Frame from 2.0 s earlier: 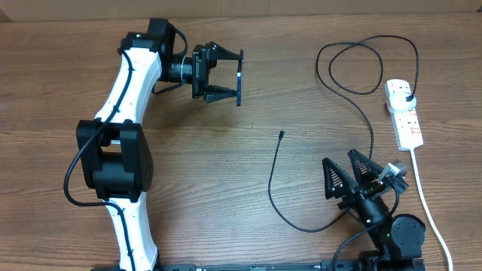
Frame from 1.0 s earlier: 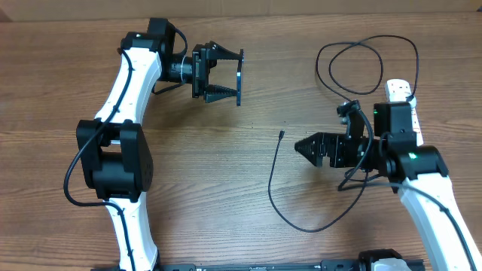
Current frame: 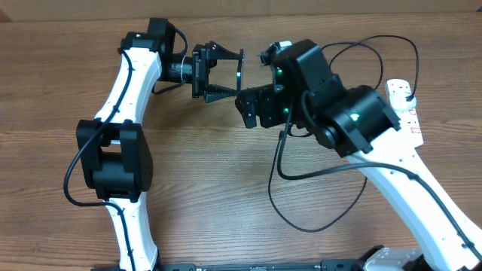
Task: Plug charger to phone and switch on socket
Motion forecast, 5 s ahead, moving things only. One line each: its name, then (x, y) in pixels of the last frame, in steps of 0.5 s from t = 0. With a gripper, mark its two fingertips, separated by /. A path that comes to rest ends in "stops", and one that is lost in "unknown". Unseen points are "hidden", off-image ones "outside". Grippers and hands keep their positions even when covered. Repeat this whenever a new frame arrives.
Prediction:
robot's right gripper: (240, 103)/(280, 94) (236, 90)/(270, 89) (234, 93)/(261, 95) (237, 87)/(256, 90) (238, 90)/(254, 91) (240, 86)/(252, 88) (242, 84)/(249, 85) (245, 84)/(246, 84) (247, 84)/(247, 84) (255, 79)/(255, 79) (246, 83)/(246, 83)

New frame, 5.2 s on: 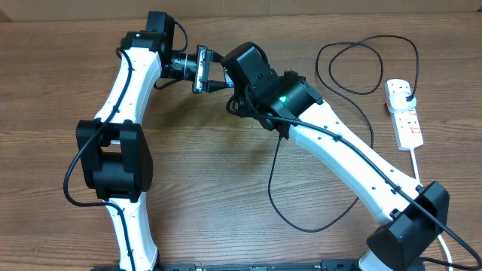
Galaxy smartphone: (240, 75) (240, 75) (240, 75) (240, 74) (240, 74) (240, 75) (239, 78) (236, 81) (230, 82) (216, 73) (211, 76)
robot's left gripper: (237, 83)/(240, 66) (238, 78)/(239, 70) (237, 75)/(238, 71) (238, 74)/(238, 71) (238, 73)/(238, 71) (237, 73)/(238, 72) (235, 75)/(235, 75) (233, 81)/(233, 80) (229, 82)/(229, 81) (214, 72)/(214, 72) (211, 76)/(211, 76)
robot's right gripper: (245, 83)/(245, 83) (244, 81)/(244, 81) (244, 79)/(244, 80) (243, 78)/(243, 80) (242, 72)/(242, 82) (249, 59)/(257, 97) (321, 70)/(344, 107) (350, 105)/(379, 136) (346, 116)/(376, 143) (342, 114)/(371, 141) (340, 114)/(368, 141)

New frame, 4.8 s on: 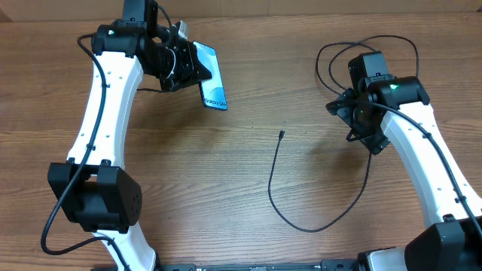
Galaxy smartphone: (210, 76) (212, 76) (212, 76) (212, 73) (212, 72) (212, 70) (212, 70) (212, 69) (210, 67) (204, 65) (204, 65)
robot's left gripper: (211, 75)/(211, 75) (214, 77)/(214, 76) (213, 76)/(213, 76) (213, 73)/(213, 73) (213, 71)/(213, 71) (213, 70)/(213, 70) (213, 70)/(213, 70) (213, 69)/(213, 69) (210, 67)/(210, 67) (205, 65)/(205, 65) (205, 65)/(205, 65)
robot's right gripper: (341, 114)/(370, 142) (319, 123)/(348, 144) (307, 135)/(335, 151) (298, 134)/(320, 148) (281, 130)/(300, 142) (281, 137)/(300, 146) (275, 121)/(298, 131) (274, 129)/(300, 140) (276, 131)/(302, 142) (276, 134)/(298, 143) (273, 138)/(291, 144)

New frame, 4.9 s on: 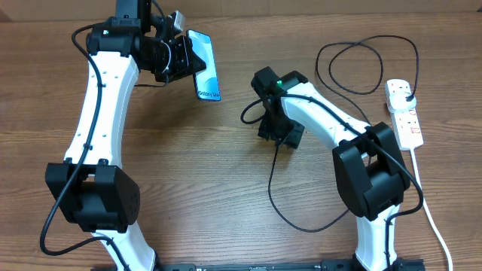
Galaxy smartphone: (204, 65) (204, 65) (204, 65) (204, 65) (204, 65) (204, 65) (204, 65) (204, 65) (204, 65) (209, 54) (214, 43)
robot's right gripper: (271, 138)/(290, 145) (277, 135)/(292, 140) (276, 134)/(289, 139) (275, 138)/(288, 142) (276, 139)/(286, 142) (278, 140)/(285, 141) (278, 139)/(284, 140) (278, 139)/(283, 140) stops

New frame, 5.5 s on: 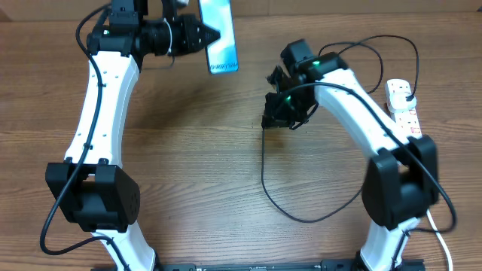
Galaxy smartphone: (218, 32) (231, 22) (227, 22) (209, 27) (209, 29) (209, 30) (209, 30) (209, 30) (209, 31) (210, 27) (220, 25)
black charger cable plug: (264, 122) (257, 116) (266, 126) (289, 152) hidden hidden hidden hidden hidden (273, 139) (264, 124)
robot's left gripper: (220, 35)/(220, 35) (234, 25)/(234, 25) (226, 23)/(226, 23) (210, 29)/(211, 29) (210, 29)/(210, 29) (210, 31)/(210, 31) (210, 32)/(210, 32) (210, 32)/(210, 32) (210, 32)/(210, 32) (210, 33)/(210, 33) (222, 20)/(222, 20)
robot's right gripper: (266, 126)/(266, 126) (258, 117)/(258, 117) (265, 136)/(265, 136) (297, 160)/(307, 162) (276, 149)/(299, 156) (280, 157)/(293, 161) (282, 157)/(290, 159) (280, 158)/(286, 159) (282, 158)/(283, 159) (283, 158)/(283, 158) (265, 117)/(265, 117)

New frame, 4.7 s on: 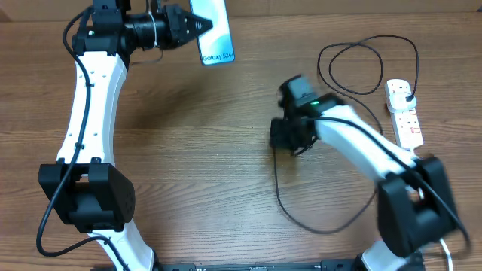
Galaxy smartphone: (212, 24) (225, 26) (235, 28) (240, 30) stops
black charger cable plug: (273, 139) (259, 115) (248, 97) (243, 90) (240, 85) (240, 82) (239, 80) stops
robot's left gripper: (214, 25)/(214, 25) (226, 25)/(226, 25) (235, 28)/(235, 28) (238, 28)/(238, 28) (244, 31)/(244, 31) stops
robot's right gripper: (274, 143)/(274, 143) (258, 116)/(258, 116) (249, 99)/(249, 99) (243, 95)/(243, 95) (240, 91)/(240, 91) (239, 90)/(239, 90) stops

